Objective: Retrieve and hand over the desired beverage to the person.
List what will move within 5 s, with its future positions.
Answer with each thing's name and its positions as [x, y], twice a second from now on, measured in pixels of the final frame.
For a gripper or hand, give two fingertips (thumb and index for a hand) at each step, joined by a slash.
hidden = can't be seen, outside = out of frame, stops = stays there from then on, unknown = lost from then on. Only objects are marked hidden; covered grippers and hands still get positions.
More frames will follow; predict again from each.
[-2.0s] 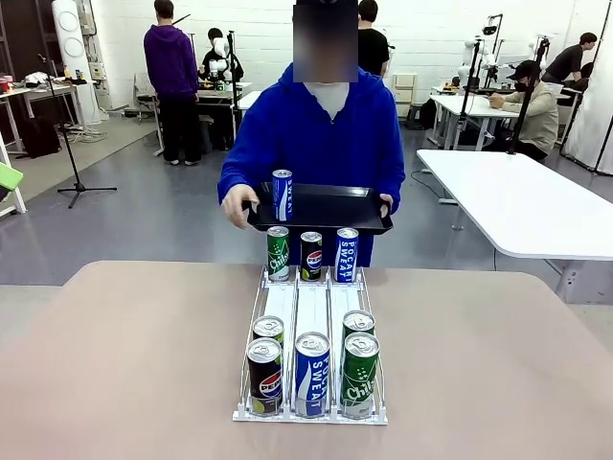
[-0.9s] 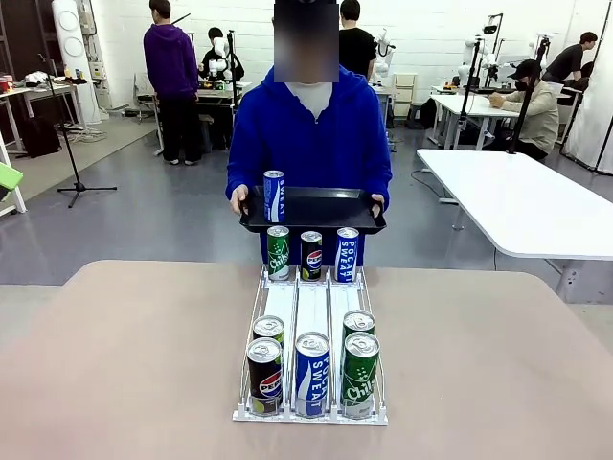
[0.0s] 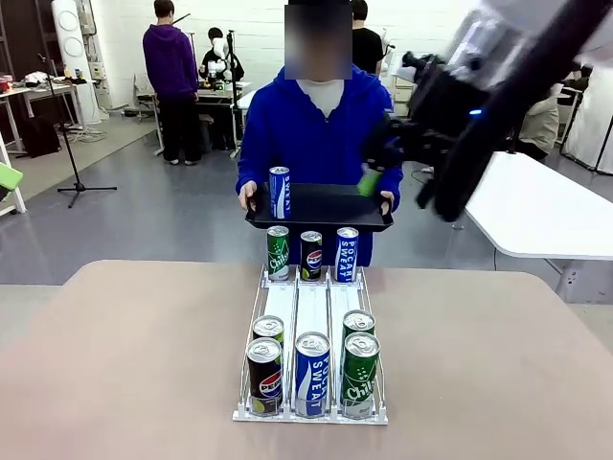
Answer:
green Chilsung cider can: [359, 376] [359, 376] [359, 376] [359, 376] [359, 376] [359, 376] [359, 376] [359, 376] [360, 376] [362, 374] [381, 342]
green Chilsung cider can: [357, 350] [357, 350] [357, 350] [357, 350] [357, 350] [357, 350] [357, 350] [357, 350] [357, 350] [357, 351] [358, 366]
robot's right gripper: [420, 208]/[367, 195] [386, 235]/[335, 224] [398, 259]/[347, 255] [397, 259]/[345, 254] [396, 298]/[341, 293] [401, 351]/[344, 342] [399, 358]/[342, 351] [398, 358]/[341, 354] [384, 364]/[343, 362] [381, 366]/[347, 364] [402, 335]/[363, 333]

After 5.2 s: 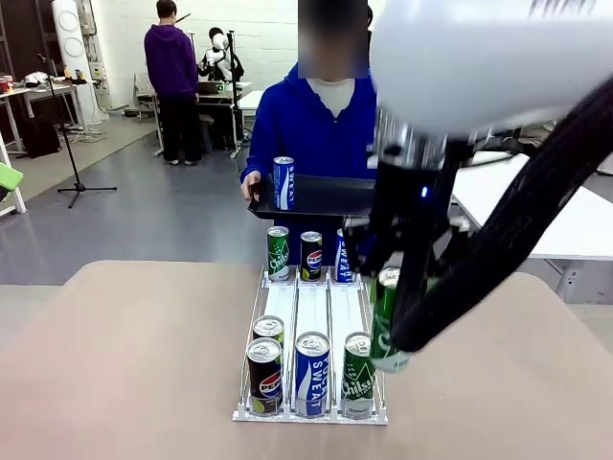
green Chilsung cider can: [394, 321] [387, 253] [384, 241] [382, 242] [382, 242] [377, 237] [361, 217] [347, 209] [343, 212] [343, 217] [344, 221]
blue Pocari Sweat can: [284, 183] [284, 172] [283, 171] [262, 191] [248, 220] [245, 229] [246, 231] [251, 231] [254, 230] stops
black serving tray: [322, 197] [323, 189] [321, 189] [314, 210] [307, 240] [305, 249] [305, 251] [310, 251] [313, 251] stops
hand on the left: [251, 184]/[251, 197] [250, 173]/[257, 186] [246, 175]/[254, 187] [217, 197]/[228, 211] [200, 224]/[212, 241] [197, 233]/[209, 251] [198, 234]/[209, 253] [203, 233]/[214, 252] [207, 232]/[217, 252] stops
robot's right gripper: [418, 305]/[374, 303] [417, 233]/[371, 229] [411, 220]/[367, 216] [410, 221]/[366, 217] [410, 221]/[366, 217] [409, 220]/[365, 216] [377, 190]/[340, 189] [364, 192]/[334, 189] [361, 199]/[331, 196] [362, 205]/[333, 202] [364, 206]/[331, 203]

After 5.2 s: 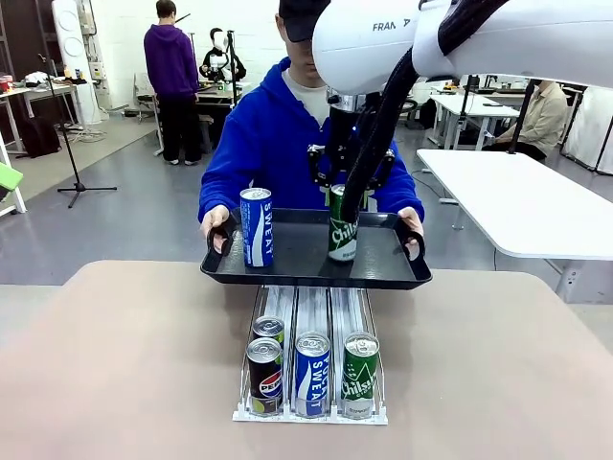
green Chilsung cider can: [344, 223] [342, 237] [343, 232] [354, 203] [390, 177] [433, 164] [457, 165] [481, 176] [505, 184] [517, 187] [529, 190]
blue Pocari Sweat can: [257, 227] [256, 239] [256, 233] [273, 204] [324, 181] [396, 174] [448, 177] [495, 189] [530, 200] [544, 204] [557, 207]
black serving tray: [315, 249] [313, 258] [314, 252] [328, 223] [367, 197] [413, 185] [441, 185] [474, 196] [504, 205] [516, 208] [528, 212]
hand on the left: [209, 231]/[219, 250] [208, 237]/[219, 258] [210, 233]/[221, 254] [225, 212]/[236, 225] [280, 190]/[285, 204] [355, 185]/[357, 200] [416, 193]/[415, 205] [476, 210]/[473, 219] [521, 223]/[518, 232] [537, 226]/[533, 234] [552, 228]/[548, 237]
hand on the right: [419, 232]/[413, 256] [416, 237]/[411, 265] [418, 233]/[411, 259] [423, 207]/[418, 229] [429, 177]/[436, 197] [428, 159]/[438, 174] [437, 159]/[436, 168] [456, 171]/[448, 178] [472, 181]/[462, 186] [483, 184]/[473, 190] [494, 188]/[484, 193]
robot's right gripper: [367, 205]/[326, 202] [368, 205]/[319, 200] [366, 206]/[317, 200] [400, 190]/[341, 187] [407, 192]/[346, 190] [440, 158]/[388, 157] [525, 177]/[498, 156] [566, 202]/[537, 181] [602, 198]/[571, 175] stops

